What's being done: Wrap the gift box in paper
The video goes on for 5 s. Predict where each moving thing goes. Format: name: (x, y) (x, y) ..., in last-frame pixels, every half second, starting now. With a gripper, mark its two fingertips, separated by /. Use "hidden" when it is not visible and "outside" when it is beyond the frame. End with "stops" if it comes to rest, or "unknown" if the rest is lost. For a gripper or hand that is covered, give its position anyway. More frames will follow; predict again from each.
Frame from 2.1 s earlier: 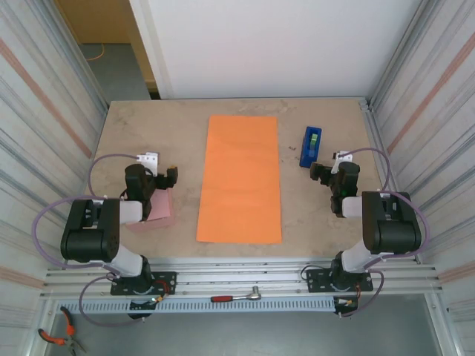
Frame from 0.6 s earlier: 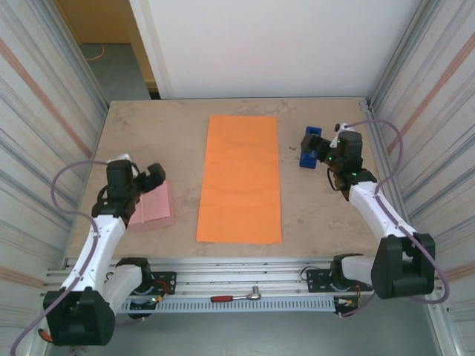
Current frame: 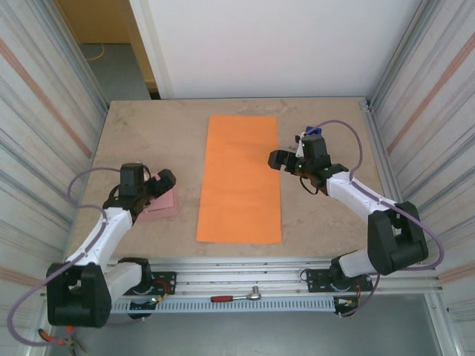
pink gift box: (155, 196) (164, 171) (164, 170) (159, 170) (142, 163) (139, 160) stops
orange wrapping paper: (240, 179) (240, 179) (240, 179) (240, 179) (240, 179) (240, 179) (226, 170) (222, 168) (222, 168) (219, 171) (217, 174)
robot's left gripper: (151, 191)/(171, 178) (161, 165)/(181, 154) (181, 165)/(202, 158) (198, 178)/(218, 171) (170, 162)/(189, 152) (184, 159)/(203, 152) (182, 156)/(200, 147) (185, 173)/(202, 164) (224, 189)/(243, 184) (219, 203)/(239, 200) (204, 198)/(225, 194)
robot's right gripper: (272, 158)/(294, 162) (257, 173)/(279, 175) (252, 179)/(273, 180) (252, 180)/(274, 182) (255, 192)/(276, 193) (240, 205)/(261, 204) (216, 194)/(237, 198) (235, 162)/(253, 169) (265, 146)/(282, 156) (273, 145)/(288, 154) (257, 135)/(271, 142)

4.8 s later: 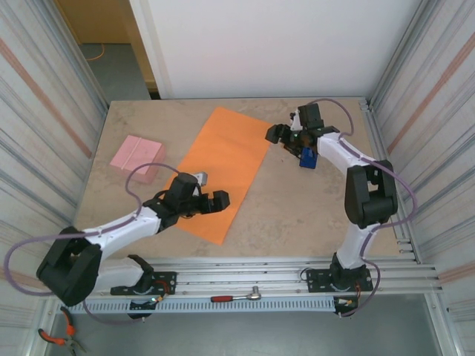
pink gift box: (138, 159) (138, 159) (138, 159) (138, 159) (138, 159) (138, 159) (144, 150) (149, 140) (154, 133) stops
orange wrapping paper: (217, 174) (217, 174) (217, 174) (220, 174) (219, 171) (206, 190) stops
robot's left gripper: (208, 202)/(228, 200) (203, 200)/(223, 194) (197, 204)/(217, 196) (192, 199)/(210, 189) (184, 180)/(203, 171) (176, 162)/(195, 155) (146, 166)/(164, 152) (149, 152)/(166, 139) (184, 127)/(203, 119) (180, 171)/(197, 160) (177, 205)/(194, 191)
robot's right gripper: (267, 138)/(281, 145) (247, 135)/(262, 141) (246, 141)/(261, 147) (254, 147)/(269, 152) (257, 159)/(272, 166) (243, 176)/(260, 183) (250, 157)/(266, 164) (255, 157)/(271, 164) (258, 158)/(273, 165) stops

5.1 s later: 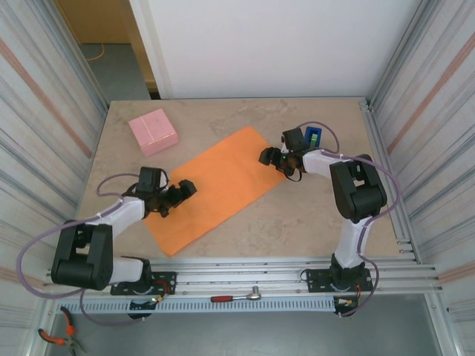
pink gift box: (154, 133) (154, 133) (154, 133) (154, 133) (154, 133) (174, 127) (199, 121) (224, 114) (224, 114) (233, 116) (244, 119)
orange wrapping paper: (208, 190) (215, 189) (217, 187) (222, 187) stops
robot's left gripper: (177, 204)/(194, 191) (175, 186)/(192, 173) (179, 174)/(196, 163) (185, 164)/(202, 154) (143, 141)/(159, 127) (134, 135)/(149, 121) (170, 119)/(186, 110) (201, 117)/(218, 114) (193, 92)/(209, 89) (214, 116)/(229, 113) (217, 115)/(233, 112)
robot's right gripper: (263, 160)/(278, 167) (269, 169)/(284, 177) (270, 182)/(285, 191) (273, 191)/(291, 201) (274, 157)/(291, 167) (279, 153)/(294, 162) (283, 149)/(297, 159) (280, 143)/(294, 152) (278, 144)/(291, 153) (277, 140)/(290, 150) (271, 121)/(283, 131)

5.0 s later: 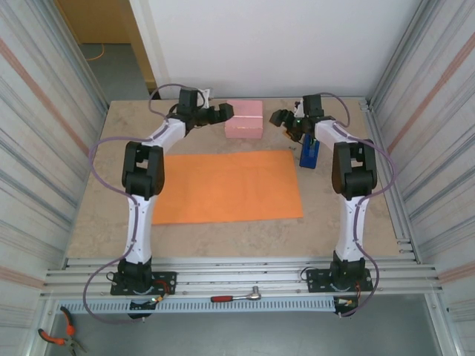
pink gift box: (244, 119) (244, 119) (244, 119) (238, 126) (231, 147) (227, 184) (229, 182) (232, 182) stops
robot's left gripper: (217, 116)/(232, 112) (220, 121)/(233, 115) (226, 124)/(234, 120) (221, 126)/(230, 122) (211, 158)/(222, 156) (208, 192)/(222, 191) (206, 184)/(222, 182) (211, 187)/(224, 185) (212, 181)/(224, 179) stops
robot's right gripper: (271, 121)/(283, 131) (254, 116)/(265, 125) (256, 118)/(261, 123) (253, 122)/(257, 125) (244, 151)/(249, 153) (240, 182)/(248, 184) (240, 179)/(257, 184) (242, 182)/(253, 185) (245, 177)/(252, 180) (244, 180)/(257, 185) (245, 181)/(257, 186)

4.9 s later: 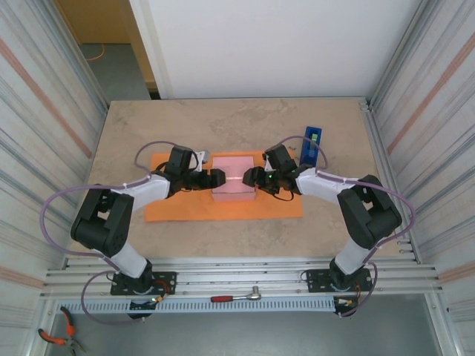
robot's left gripper: (213, 181)/(226, 179) (212, 181)/(225, 179) (197, 173)/(213, 171) (192, 179)/(208, 178) stops
robot's right gripper: (245, 180)/(257, 185) (246, 182)/(257, 186) (280, 179)/(294, 187) (297, 204)/(310, 213) (288, 208)/(300, 215) (294, 209)/(305, 216) stops

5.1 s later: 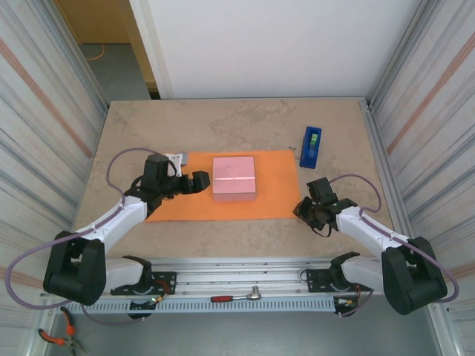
robot's right gripper: (297, 211)/(303, 216) (298, 213)/(303, 217) (300, 215)/(303, 217) (302, 216)/(302, 216) (293, 196)/(293, 197) (296, 209)/(305, 215) (296, 210)/(304, 216) (296, 211)/(303, 216) (295, 210)/(302, 216) (289, 204)/(296, 210) (285, 200)/(293, 206)

